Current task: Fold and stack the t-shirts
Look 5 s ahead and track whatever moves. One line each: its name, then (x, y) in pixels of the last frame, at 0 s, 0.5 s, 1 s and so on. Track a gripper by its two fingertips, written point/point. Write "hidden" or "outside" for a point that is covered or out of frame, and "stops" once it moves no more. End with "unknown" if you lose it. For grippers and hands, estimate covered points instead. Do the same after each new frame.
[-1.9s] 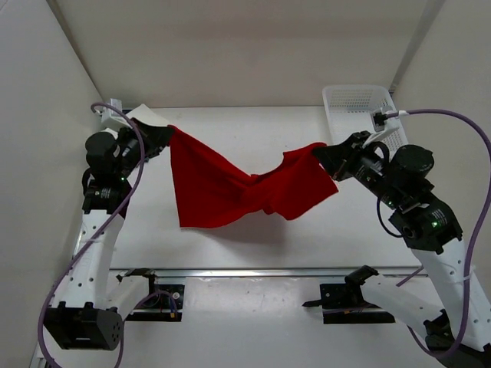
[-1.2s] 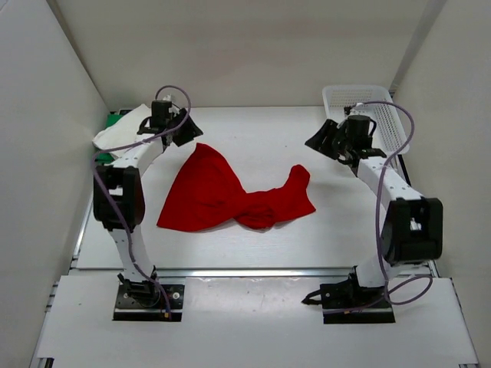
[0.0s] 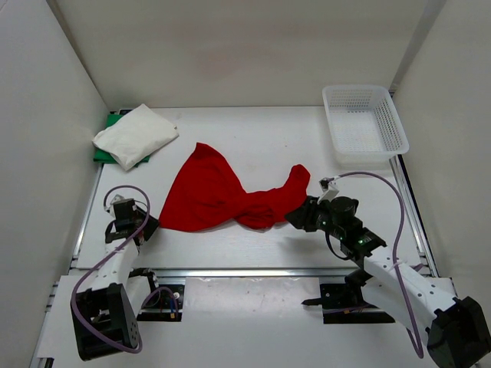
red t-shirt: (228, 196) (228, 196) (229, 196) (229, 195) (229, 195) (259, 183) (253, 172) (250, 118) (245, 110) (237, 162) (239, 169)
robot's left gripper: (154, 227)/(158, 222) (158, 221)/(158, 221) (160, 208)/(160, 208) (163, 207)/(163, 207) (165, 206)/(165, 206) (153, 109)/(153, 109) (142, 92)/(142, 92) (157, 84)/(157, 84) (128, 82)/(128, 82) (154, 205)/(154, 205) (161, 193)/(161, 193)
robot's right gripper: (285, 215)/(291, 215) (290, 216)/(297, 217) (312, 214)/(321, 218) (312, 207)/(319, 211) (311, 209)/(312, 209) (347, 126)/(349, 127) (359, 58)/(362, 59) (338, 56)/(340, 56) (346, 81)/(349, 81) (322, 219)/(324, 220) (315, 225)/(317, 226)

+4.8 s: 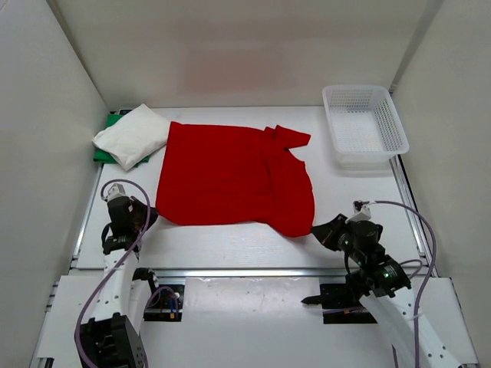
red t-shirt: (238, 176) (242, 159) (245, 141) (249, 124) (253, 67) (246, 150) (245, 166) (245, 172) (245, 162) stops
robot's left gripper: (156, 210)/(156, 210) (139, 94)/(139, 94) (136, 78)/(136, 78) (151, 69)/(151, 69) (122, 50)/(122, 50) (156, 185)/(156, 185) (157, 205)/(157, 205) (160, 185)/(160, 185) (159, 168)/(159, 168) (156, 172)/(162, 165) (161, 202)/(167, 194)
robot's right gripper: (311, 229)/(312, 230) (354, 105)/(356, 105) (359, 45)/(362, 45) (352, 50)/(354, 50) (391, 19)/(393, 20) (344, 188)/(346, 189) (322, 229)/(324, 230) (324, 197)/(325, 198) (316, 152)/(318, 153) (308, 141)/(318, 146) (319, 191)/(325, 195)

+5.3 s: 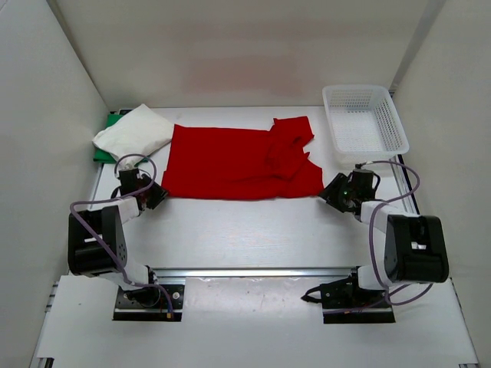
red t-shirt: (244, 161) (244, 161) (245, 179) (245, 187) (245, 187) (245, 187) (245, 187) (245, 187) (245, 188) (245, 191) (244, 194)
robot's left gripper: (163, 197)/(167, 192) (169, 191)/(169, 191) (159, 205)/(159, 205) (153, 223)/(162, 212) (213, 208)/(219, 206) (221, 211)/(226, 210) (216, 215)/(221, 214) (217, 213)/(222, 212) (226, 217)/(230, 216) (214, 227)/(220, 226) (185, 156)/(190, 153)
robot's right gripper: (320, 194)/(328, 200) (323, 190)/(324, 191) (332, 212)/(333, 214) (330, 222)/(338, 232) (298, 216)/(304, 218) (295, 209)/(301, 212) (292, 210)/(294, 211) (277, 177)/(281, 179) (300, 210)/(301, 210) (310, 224)/(313, 226) (298, 187)/(299, 188)

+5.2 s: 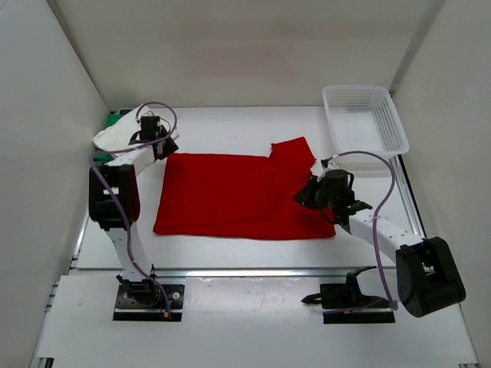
robot's left gripper: (171, 152)/(176, 148) (167, 156)/(174, 153) (167, 156)/(167, 156) (166, 154)/(166, 154) (168, 145)/(168, 145) (174, 141)/(174, 141) (174, 141)/(174, 141) (175, 142)/(175, 142) (163, 146)/(163, 146) (154, 151)/(154, 151) (169, 156)/(170, 156)
robot's right gripper: (293, 197)/(295, 197) (293, 199)/(294, 199) (296, 194)/(298, 195) (305, 170)/(308, 172) (305, 138)/(310, 140) (303, 132)/(310, 133) (301, 136)/(304, 137) (306, 126)/(308, 126) (320, 148)/(322, 149) (324, 167)/(326, 168) (327, 190)/(329, 191)

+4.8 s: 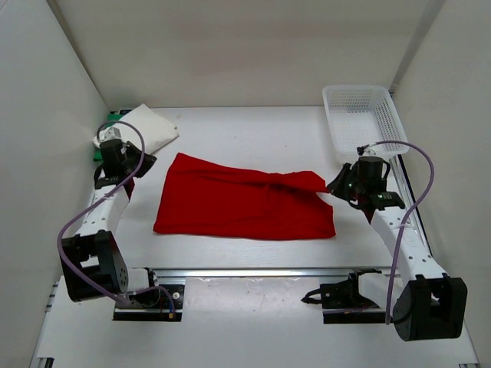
robot's left gripper: (156, 158)/(156, 158) (171, 158)/(177, 155) (173, 154)/(181, 152) (176, 153)/(180, 152) (177, 157)/(177, 157) (167, 149)/(167, 149) (155, 166)/(155, 166) (158, 191)/(158, 191) (167, 173)/(173, 168) (185, 200)/(191, 196) (179, 199)/(185, 195)
robot's right gripper: (328, 186)/(330, 187) (321, 190)/(323, 190) (316, 185)/(318, 186) (313, 183)/(315, 183) (312, 183)/(314, 184) (314, 186)/(316, 186) (321, 196)/(323, 196) (320, 224)/(322, 225) (313, 210)/(315, 211) (290, 198)/(302, 200) (288, 198)/(290, 198)

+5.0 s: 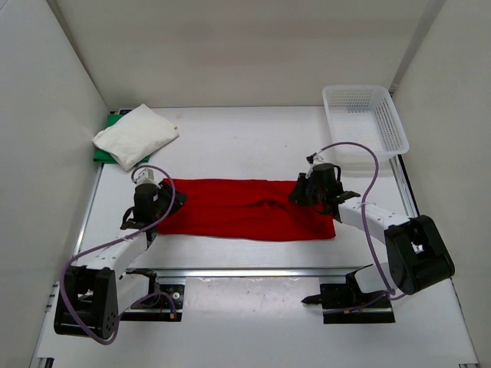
robot's left gripper: (180, 199)/(185, 195) (175, 198)/(180, 194) (163, 200)/(167, 195) (159, 206)/(166, 197) (164, 200)/(164, 200) (153, 202)/(157, 195) (186, 185)/(191, 181) (181, 189)/(185, 185) (174, 189)/(176, 185) (183, 184)/(186, 180) (178, 193)/(181, 189)
robot's right gripper: (288, 197)/(291, 197) (278, 209)/(280, 209) (282, 212)/(286, 213) (317, 197)/(326, 202) (317, 196)/(318, 197) (319, 199)/(326, 205) (310, 180)/(317, 185) (312, 179)/(313, 180) (311, 174)/(318, 179) (301, 178)/(305, 181) (306, 177)/(307, 178)

